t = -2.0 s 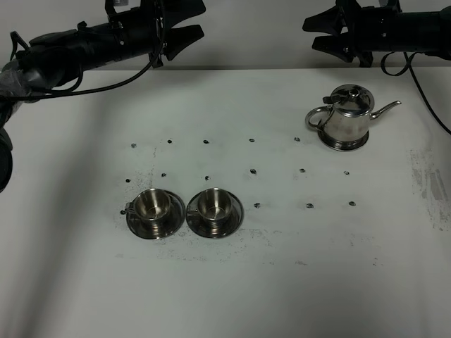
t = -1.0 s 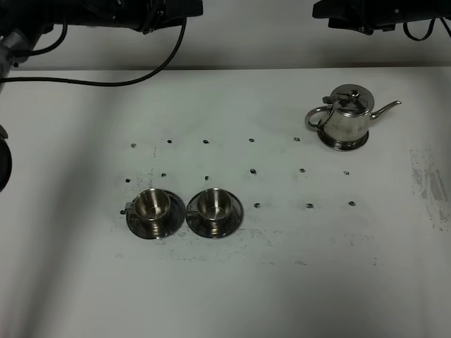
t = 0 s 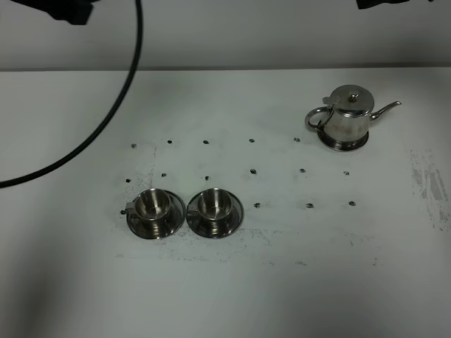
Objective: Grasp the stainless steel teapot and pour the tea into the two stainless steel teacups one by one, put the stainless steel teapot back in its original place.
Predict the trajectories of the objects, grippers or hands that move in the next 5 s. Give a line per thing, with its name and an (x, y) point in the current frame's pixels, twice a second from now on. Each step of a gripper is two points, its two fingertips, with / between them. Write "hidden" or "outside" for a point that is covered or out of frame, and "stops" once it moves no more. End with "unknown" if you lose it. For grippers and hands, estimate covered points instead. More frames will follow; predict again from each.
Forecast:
right gripper: outside (309, 47)/(289, 32) (273, 85)/(253, 63) (254, 105)/(233, 81) (240, 118)/(218, 93) (234, 123)/(212, 98) (246, 108)/(225, 84) (279, 110)/(262, 87) (294, 129)/(284, 104) (299, 146)/(294, 117) (304, 140)/(299, 112)

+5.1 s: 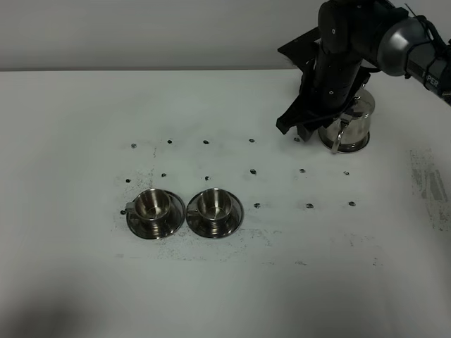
right gripper: (304, 139)/(300, 111) (301, 152)/(288, 125) (308, 163)/(298, 135) (325, 165)/(315, 138) (336, 163)/(329, 137) (340, 144)/(347, 125) (345, 126)/(366, 113) (356, 123)/(380, 112) (360, 129)/(385, 116) (357, 137)/(382, 124) (358, 138)/(376, 130)

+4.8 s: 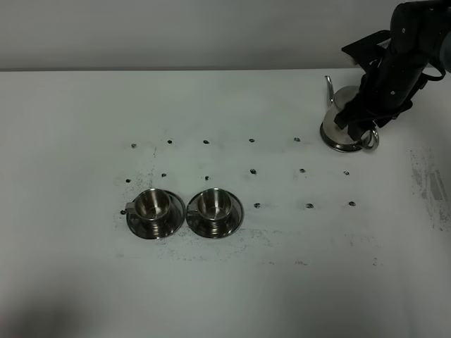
stainless steel teapot: (348, 117) (345, 113) (344, 112) (330, 98) (277, 108) (225, 114) (203, 119) (195, 129) (190, 138) (186, 147) (186, 146)
right gripper: (356, 139)/(380, 127) (362, 138)/(370, 132) (361, 137)/(368, 131) (349, 124)/(356, 119) (304, 125)/(308, 120) (257, 117)/(258, 110) (231, 111)/(229, 105) (219, 117)/(215, 111) (212, 123)/(209, 117) (206, 129)/(202, 124) (204, 126)/(200, 120)

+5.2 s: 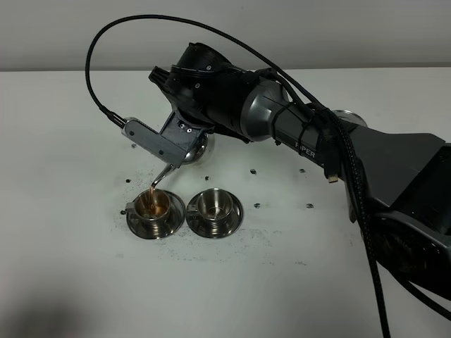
stainless steel teapot: (187, 143) (185, 144) (185, 145) (183, 146) (184, 145) (185, 144) (185, 144) (185, 144) (195, 142) (163, 159) (142, 217)
right gripper: (204, 123)/(200, 117) (202, 123)/(197, 118) (201, 123)/(196, 118) (198, 124)/(194, 118) (198, 123)/(194, 117) (199, 123)/(195, 117) (199, 123)/(195, 117) (199, 123)/(195, 117) (216, 125)/(211, 120) (191, 146)/(188, 140) (179, 223)/(179, 215)

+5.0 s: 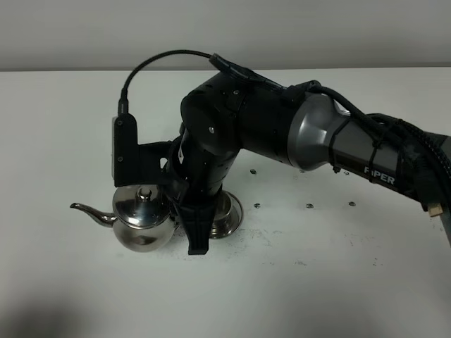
stainless steel teapot: (142, 217) (145, 243) (148, 249) (157, 245) (252, 147) (255, 166) (254, 165) (258, 156) (252, 155) (253, 151) (253, 150)
right gripper: (179, 223)/(179, 215) (178, 250)/(179, 242) (181, 255)/(182, 247) (189, 251)/(190, 243) (287, 150)/(286, 142) (284, 155)/(281, 149) (280, 151)/(276, 145) (279, 140)/(275, 134) (271, 136)/(266, 130) (270, 131)/(266, 125) (269, 129)/(265, 123)

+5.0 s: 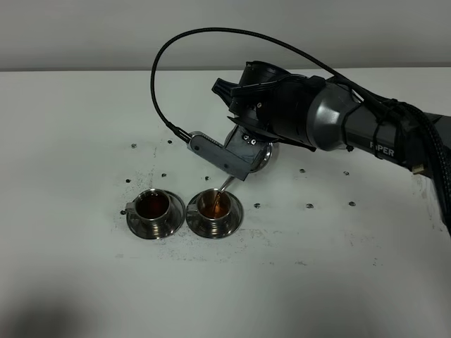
stainless steel teapot: (253, 150) (252, 148) (249, 146) (248, 146) (247, 146) (247, 146) (247, 143) (247, 140) (226, 197) (220, 236) (226, 249)
right gripper: (269, 129)/(265, 123) (266, 126)/(262, 121) (264, 125)/(259, 119) (262, 124)/(258, 119) (261, 124)/(256, 118) (261, 124)/(257, 118) (266, 125)/(262, 119) (272, 125)/(267, 120) (260, 199)/(258, 191) (253, 248)/(255, 240) (254, 265)/(257, 258)

